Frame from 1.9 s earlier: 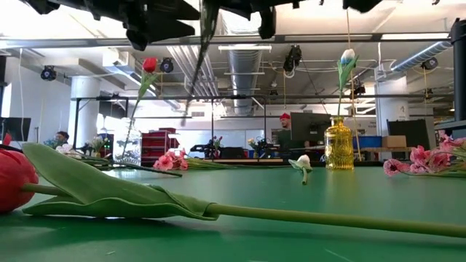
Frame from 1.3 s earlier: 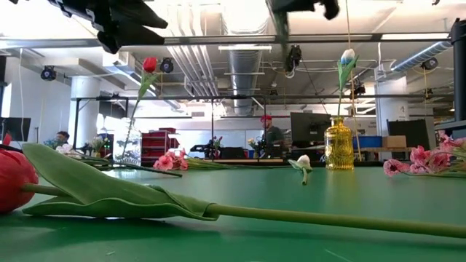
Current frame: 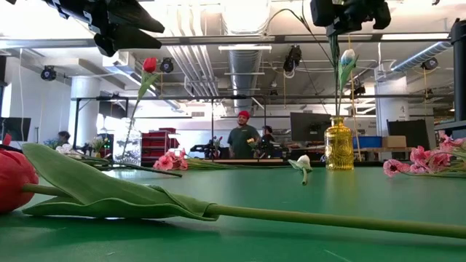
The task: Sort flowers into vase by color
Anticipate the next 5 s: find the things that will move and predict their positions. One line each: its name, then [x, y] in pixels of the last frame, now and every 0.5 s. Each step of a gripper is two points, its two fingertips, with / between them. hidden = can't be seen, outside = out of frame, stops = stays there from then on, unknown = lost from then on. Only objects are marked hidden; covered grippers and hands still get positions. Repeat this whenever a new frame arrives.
white flower bunch: [329, 31] [328, 41] [331, 52] [329, 65] [328, 77] [332, 81] [338, 79] [342, 79] stops
robot's left gripper: [161, 45]/[164, 32] [161, 45]/[164, 32] [161, 45]/[164, 32] [161, 45]/[163, 32] [160, 48]/[162, 35] [156, 55]/[157, 41] [155, 57]/[156, 43] [149, 71]/[150, 56] [138, 95]/[141, 81] [145, 78]/[146, 63] [120, 81]/[116, 65]
robot's right gripper: [327, 33]/[328, 33] [324, 42]/[325, 42] [322, 47]/[330, 47] [324, 58]/[339, 59] [328, 62]/[348, 67] [335, 54]/[354, 60] [337, 33]/[355, 41] [331, 0]/[346, 13] outside outside outside/[448, 9]

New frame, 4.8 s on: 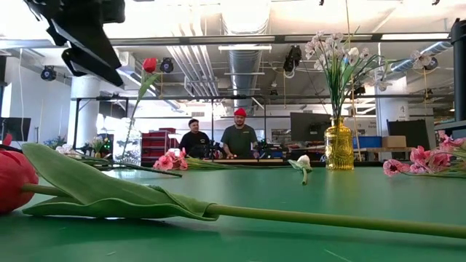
pink flower bunch: [438, 159] [438, 159] [438, 159] [434, 159] [430, 159] [369, 84] [314, 23] [284, 19] [254, 14] [225, 11] [198, 9]
robot's left gripper: [121, 83]/[118, 68] [120, 78]/[117, 64] [121, 80]/[117, 67] [126, 77]/[124, 66] [128, 76]/[128, 65] [132, 70]/[129, 56] [145, 59]/[137, 40] outside outside outside outside
robot's right gripper: outside [465, 25]/outside outside outside outside outside [337, 31]/[337, 31] outside outside outside outside

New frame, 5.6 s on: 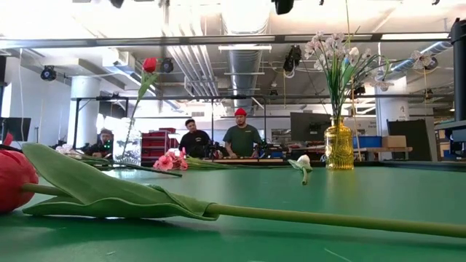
pink flower bunch: [166, 7] [152, 21] [139, 34] [139, 41] [140, 42] [137, 52] [132, 65] [128, 70] [125, 70] stops
robot's left gripper: outside [139, 15]/[139, 15] [139, 34]/[139, 34] [141, 42]/[141, 42] [142, 43]/[142, 43] [136, 49]/[140, 49] [125, 61]/[134, 61] [118, 71]/[132, 70] [99, 70]/[113, 65] [78, 71]/[91, 60] [105, 42]/[101, 14]
robot's right gripper: outside outside outside outside outside outside outside/[222, 1] outside/[223, 4] outside/[224, 9] [230, 24]/[244, 53] [253, 56]/[263, 83]

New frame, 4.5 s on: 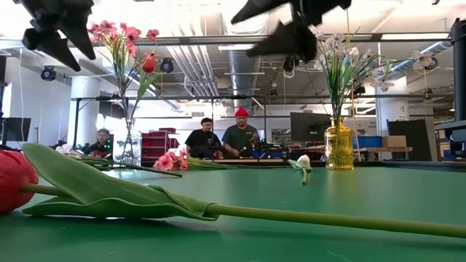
red tulip with green leaves: [160, 199] [160, 199] [160, 199] [160, 199] [160, 199] [168, 200] [186, 129] [207, 26] [215, 9] [188, 11] [155, 13]
robot's left gripper: [78, 71]/[91, 60] [105, 42]/[101, 14] [85, 51]/[66, 23] [66, 52]/[27, 26] [72, 34]/[42, 8] [81, 26]/outside [80, 24]/outside [89, 5]/outside outside [145, 13]/[138, 1] [140, 22]/[135, 7]
robot's right gripper: [230, 24]/[244, 53] [253, 56]/[263, 83] [251, 78]/[248, 98] [207, 91]/[213, 111] [124, 139]/[153, 157] outside/[182, 241] [180, 164]/[181, 164] outside outside outside outside

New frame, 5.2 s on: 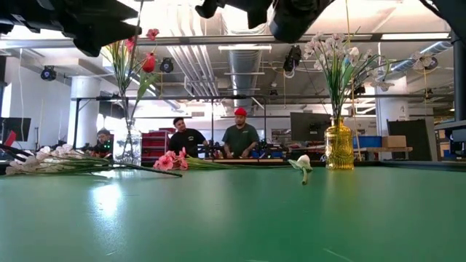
pink flower bunch: [124, 70] [124, 70] [124, 70] [124, 70] [122, 69] [106, 76] stops
red tulip with green leaves: [141, 15] [139, 16] [137, 18] [139, 16] [154, 20] [178, 28] [166, 36] [149, 49] [145, 54] [146, 55] [148, 57]
robot's left gripper: [142, 29]/[138, 15] [143, 35]/[143, 32] [142, 35]/[142, 35] [140, 46]/[140, 46] [131, 32]/[131, 24] outside outside outside outside stops
robot's right gripper: outside outside outside outside/[142, 3] [148, 9]/[148, 9] [173, 23]/[173, 23] [164, 35]/[164, 35] [144, 51]/[144, 51] [140, 58]/[143, 59] [136, 63]/[146, 67] [140, 59]/[149, 63]

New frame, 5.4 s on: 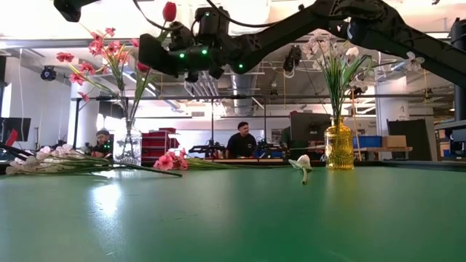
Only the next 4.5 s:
red tulip with green leaves: [149, 58] [150, 63] [149, 72] [138, 82] stops
white flower bunch: [76, 162] [76, 162] [76, 162] [76, 162] [76, 162] [76, 162] [76, 162] [76, 162] [76, 161] [84, 148]
robot's left gripper: outside outside [113, 16]/[117, 7] [112, 17]/[117, 9] [120, 18]/[122, 8] [123, 14]/[121, 1] [127, 16]/[125, 3] stops
robot's right gripper: [144, 58]/[149, 61] [145, 59]/[148, 60] [138, 70]/[150, 74] [142, 80]/[160, 83] [146, 105]/[164, 107] [116, 120]/[137, 122] [106, 136]/[130, 138] [116, 165]/[135, 163] [128, 172]/[132, 171] [149, 142]/[149, 142]

